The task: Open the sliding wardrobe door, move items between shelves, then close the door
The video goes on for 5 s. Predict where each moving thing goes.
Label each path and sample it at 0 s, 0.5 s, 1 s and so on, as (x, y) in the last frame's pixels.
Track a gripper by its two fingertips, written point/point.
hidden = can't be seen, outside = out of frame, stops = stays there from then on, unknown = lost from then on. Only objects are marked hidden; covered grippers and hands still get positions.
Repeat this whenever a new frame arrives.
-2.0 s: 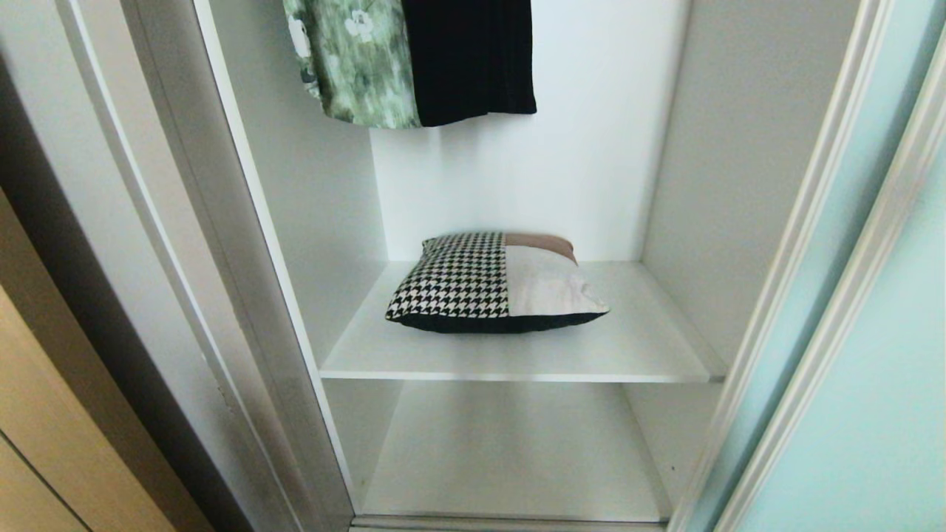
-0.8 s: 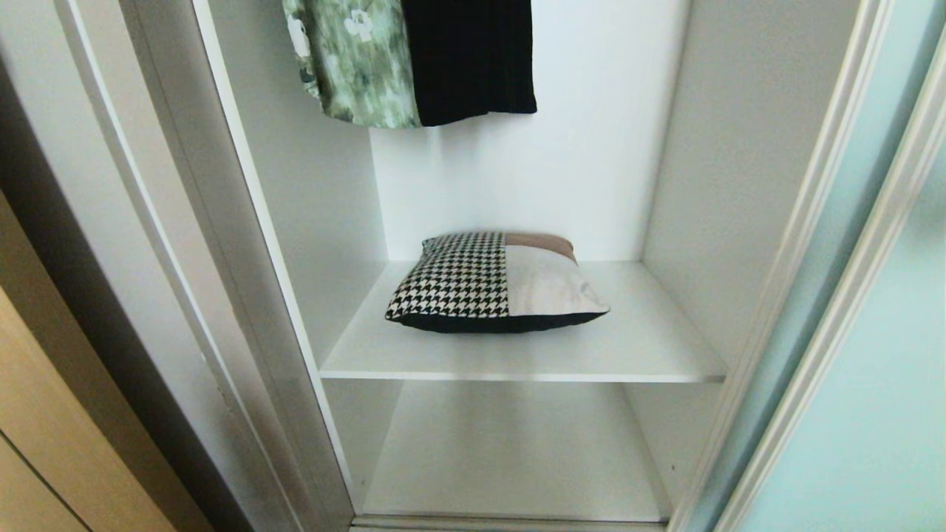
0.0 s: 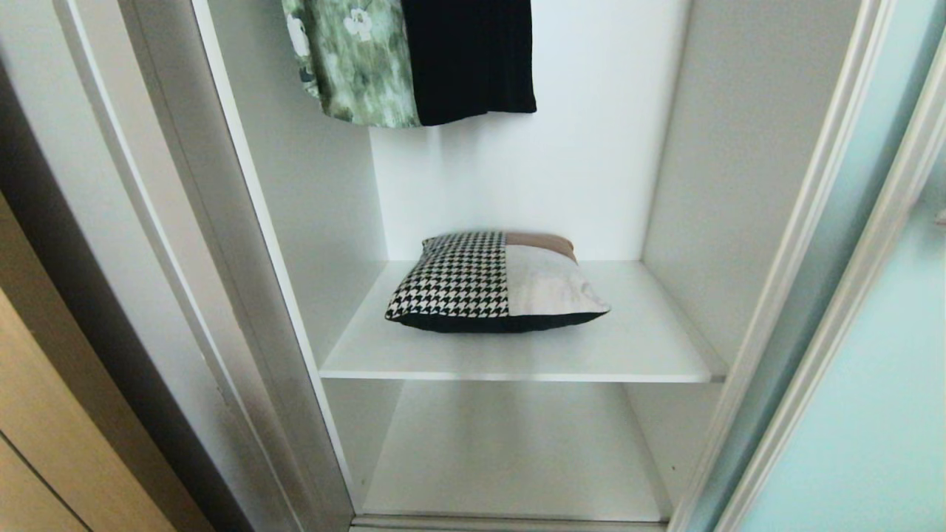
light blue sliding wardrobe door: (868, 369) (868, 369) (868, 369) (870, 374) (871, 375) (871, 375) (871, 375) (866, 367) (848, 337) (837, 306) (823, 291)
robot's right gripper: (934, 216)/(934, 217) (902, 211)/(903, 212) (902, 213)/(903, 214) (909, 216)/(909, 217) (936, 223)/(937, 224) (936, 221)/(936, 222) (912, 222)/(912, 223) (893, 222)/(894, 223) (860, 218)/(861, 219) (796, 220)/(797, 221) (754, 229)/(755, 230)

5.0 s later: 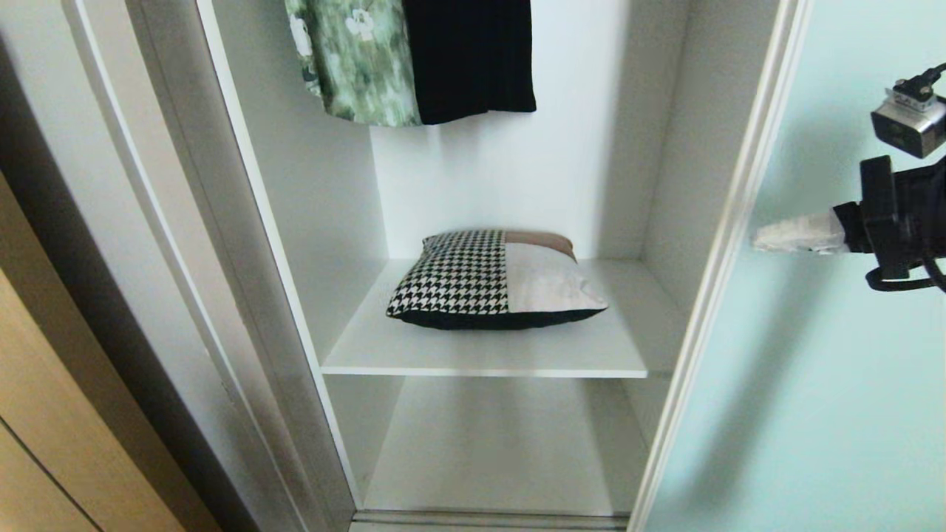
light blue sliding wardrobe door: (823, 291) (810, 287) (807, 285) (807, 285) (805, 285) (800, 283) (776, 277) (743, 270) (718, 266) (702, 264) (690, 262)
robot's right gripper: (754, 229)/(755, 230) (788, 208)/(789, 209) (748, 210)/(748, 211) (720, 217)/(721, 218) (707, 220)/(708, 221) (693, 220)/(694, 221) (642, 217)/(643, 218) (555, 211)/(556, 212) (484, 244)/(486, 245) (625, 186)/(626, 187) outside

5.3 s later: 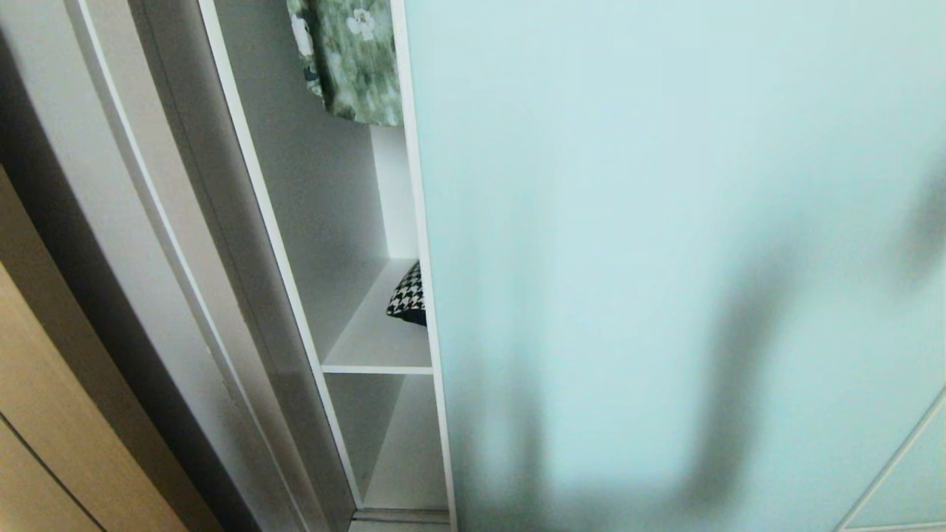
light blue sliding wardrobe door: (681, 262) (681, 262) (681, 262) (681, 262) (681, 262) (681, 262) (681, 262) (672, 257) (643, 253) (610, 248) (572, 244)
robot's right gripper: outside outside outside outside outside outside outside outside (927, 294)/(928, 295) (889, 293)/(890, 294) (867, 290)/(867, 292)

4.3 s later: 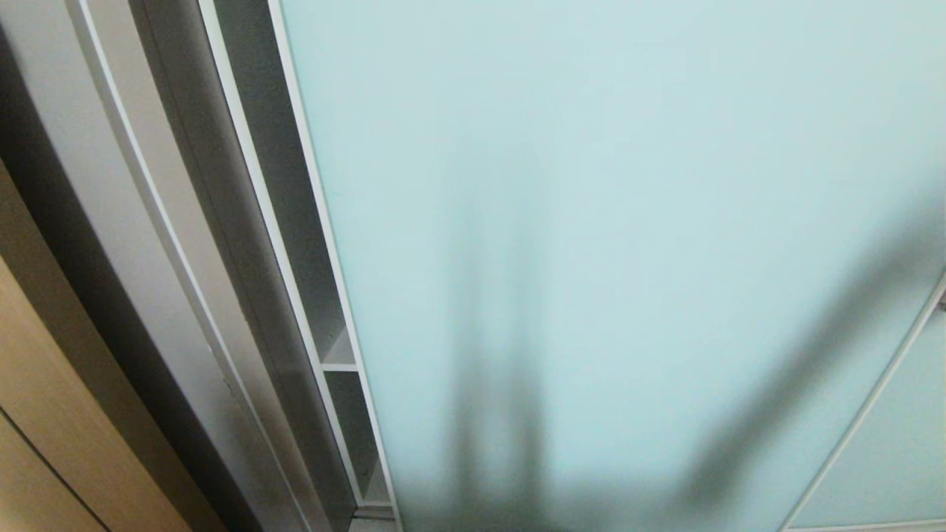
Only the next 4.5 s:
light blue sliding wardrobe door: (622, 250) (585, 245) (547, 241) (548, 241) (548, 241) stops
robot's right gripper: (903, 294)/(903, 295) (872, 293)/(873, 294) (854, 289)/(854, 290) (837, 289)/(837, 290) (842, 289)/(843, 290) outside outside outside outside outside

